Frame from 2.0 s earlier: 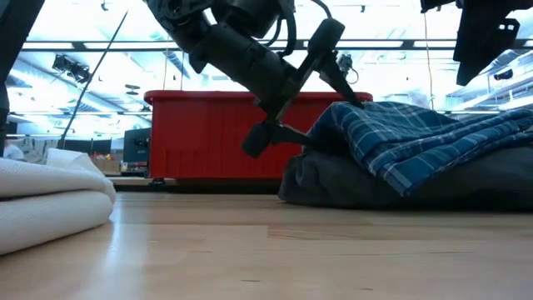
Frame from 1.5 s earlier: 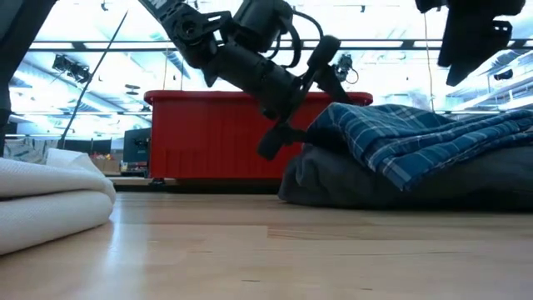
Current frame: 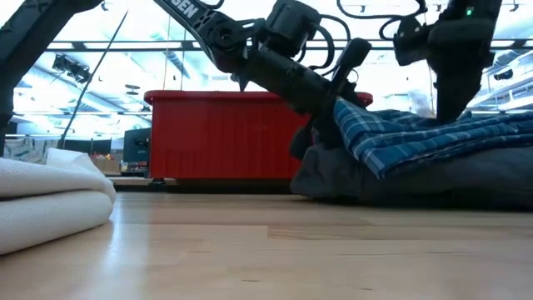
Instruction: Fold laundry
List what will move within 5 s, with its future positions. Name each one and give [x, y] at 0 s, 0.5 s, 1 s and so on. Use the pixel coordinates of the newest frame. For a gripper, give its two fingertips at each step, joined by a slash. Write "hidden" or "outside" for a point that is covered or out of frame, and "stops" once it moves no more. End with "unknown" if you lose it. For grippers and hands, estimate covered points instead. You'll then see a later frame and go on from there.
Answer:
blue plaid garment: [437, 139] [429, 102] [411, 69] [364, 53] [306, 65] [281, 80] hidden hidden hidden hidden hidden
robot's left gripper: [372, 132]/[378, 123] [387, 74]/[388, 72] [371, 18]/[371, 16] outside [290, 38]/[290, 37] [277, 68]/[277, 67] [253, 151]/[256, 148] [233, 140]/[249, 132] [242, 85]/[257, 82] [299, 70]/[302, 52] [291, 136]/[301, 114]
robot's right gripper: [441, 123]/[445, 131] [433, 54]/[444, 64] [437, 35]/[456, 50] [430, 30]/[452, 46] [417, 28]/[440, 44] [380, 53]/[398, 61] [361, 65]/[378, 74] [363, 72]/[382, 80] [359, 69]/[377, 79] [367, 63]/[381, 78] [389, 103]/[403, 124]

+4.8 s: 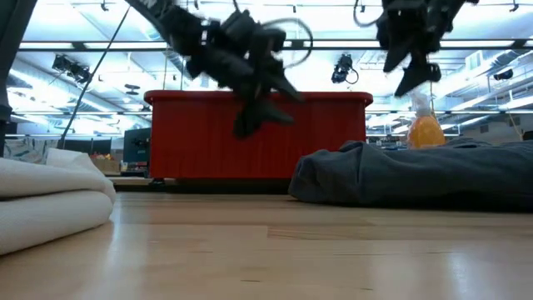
dark gray garment: [415, 176] [415, 176] [415, 176] [415, 176] [415, 175] [414, 161] [408, 118] [407, 116] [407, 114] [407, 116] [409, 120]
robot's left gripper: [295, 118]/[302, 97] [290, 138]/[302, 111] [297, 159]/[314, 135] [298, 147]/[304, 150] [306, 171]/[311, 176] [335, 122]/[336, 122] [338, 58]/[338, 58] [339, 52]/[339, 52] [340, 49]/[340, 49] [340, 49]/[340, 49] [346, 43]/[346, 43]
robot's right gripper: [385, 72]/[396, 95] [399, 109]/[418, 126] [417, 95]/[440, 117] [427, 93]/[451, 116] [419, 84]/[444, 111] [404, 34]/[420, 70] [398, 30]/[398, 43] [361, 59]/[376, 74] [392, 20]/[412, 49] [373, 10]/[386, 47] [382, 58]/[380, 94]

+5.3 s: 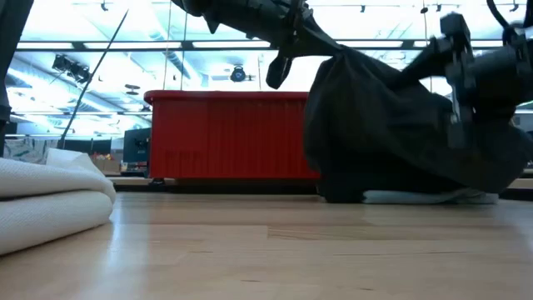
dark gray garment: [408, 125] [389, 125] [371, 124] [353, 119] [335, 105] [319, 95] [308, 128] [299, 115] [281, 82] [260, 68] hidden
black garment: [400, 180] [376, 181] [352, 183] [331, 183] [316, 183] [301, 183] [285, 183] [276, 183] stops
light gray garment: [425, 195] [390, 195] [356, 195] [327, 195] [306, 195] [287, 195] [272, 195] [266, 195] stops
robot's left gripper: [342, 48]/[342, 48] [319, 46]/[319, 46] [322, 25]/[322, 25] [331, 49]/[331, 49] outside outside outside outside outside outside outside
robot's right gripper: [389, 88]/[388, 124] [396, 58]/[395, 93] [373, 80]/[376, 111] [359, 81]/[368, 112] [358, 88]/[362, 116] [351, 111]/[357, 132] [335, 114]/[335, 116] [316, 69]/[316, 72] [293, 19]/[293, 22] [267, 15]/[267, 18] [252, 50]/[252, 52]

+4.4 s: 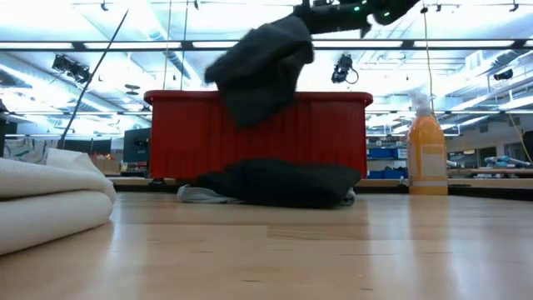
robot's left gripper: outside outside outside outside outside outside outside [231, 38]/[232, 26] [241, 100]/[245, 85] [247, 151]/[254, 139] [248, 180]/[257, 170]
robot's right gripper: [273, 24]/[273, 27] [252, 42]/[252, 44] [258, 89]/[258, 91] [272, 130]/[274, 132] [272, 124]/[280, 133] [290, 102]/[307, 114] [297, 64]/[310, 80] [320, 29]/[328, 61] [346, 89]/[362, 119] [341, 141]/[362, 165] [324, 158]/[343, 185]

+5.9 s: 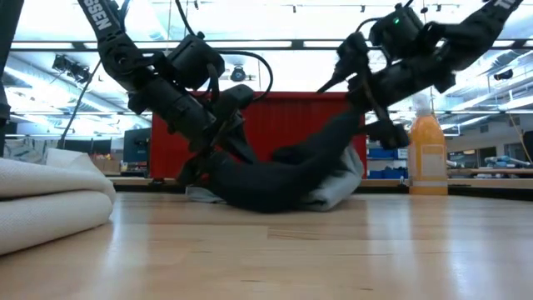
black garment: [281, 171] [295, 172] [259, 157] [262, 167] [263, 171] [269, 151] [273, 109] [267, 77] [270, 72] [285, 109] hidden
light gray garment: [287, 186] [304, 188] [312, 187] [315, 187] [308, 190] [312, 190] [316, 191] stops
robot's left gripper: [252, 181]/[261, 170] [255, 177]/[264, 165] [259, 173]/[268, 160] [261, 171]/[269, 158] [263, 168]/[271, 154] [265, 140]/[271, 126] [246, 35]/[247, 19] [237, 37]/[239, 22] [236, 43]/[238, 28] [234, 49]/[237, 34] [234, 49]/[237, 34]
robot's right gripper: [317, 93]/[336, 134] [342, 114]/[371, 150] [295, 68]/[313, 111] [300, 99]/[331, 143] [308, 142]/[337, 181] [311, 135]/[312, 138] [300, 44]/[300, 46] [279, 16]/[279, 17] [274, 33]/[274, 35] [278, 130]/[279, 132] [295, 112]/[298, 115]

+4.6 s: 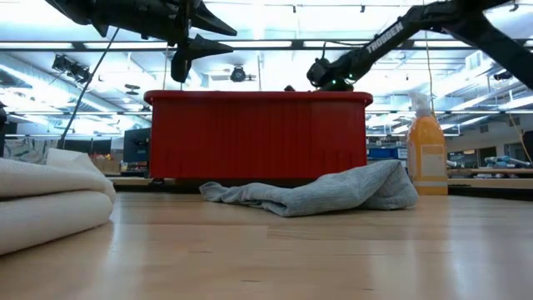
robot's left gripper: [234, 49]/[237, 34] [234, 49]/[237, 34] [234, 49]/[237, 34] [231, 58]/[235, 44] [232, 101]/[235, 88] [243, 119]/[246, 103] [292, 106]/[298, 96] [348, 127]/[375, 109] [323, 133]/[359, 126] [366, 142]/[413, 141] [346, 180]/[381, 198]
robot's right gripper: [281, 128]/[282, 130] [297, 111]/[303, 116] [310, 94]/[327, 105] [301, 23]/[304, 47] [328, 26]/[333, 57] [338, 54]/[341, 85] [377, 89]/[391, 115] [428, 80]/[443, 105] [436, 54]/[442, 85] [429, 52]/[436, 82] [430, 52]/[437, 83]

